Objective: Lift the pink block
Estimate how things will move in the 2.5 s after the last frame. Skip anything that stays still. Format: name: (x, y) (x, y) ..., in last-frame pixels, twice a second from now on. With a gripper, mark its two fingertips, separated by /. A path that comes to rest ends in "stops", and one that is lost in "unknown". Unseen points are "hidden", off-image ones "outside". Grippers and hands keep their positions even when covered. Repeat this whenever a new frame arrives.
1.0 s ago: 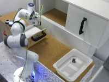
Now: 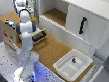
gripper: (27, 17)/(21, 17) (25, 17)/(19, 18) (24, 18)/(19, 19) (25, 19)/(19, 20) (25, 19)/(20, 20) (24, 19)/(22, 19)

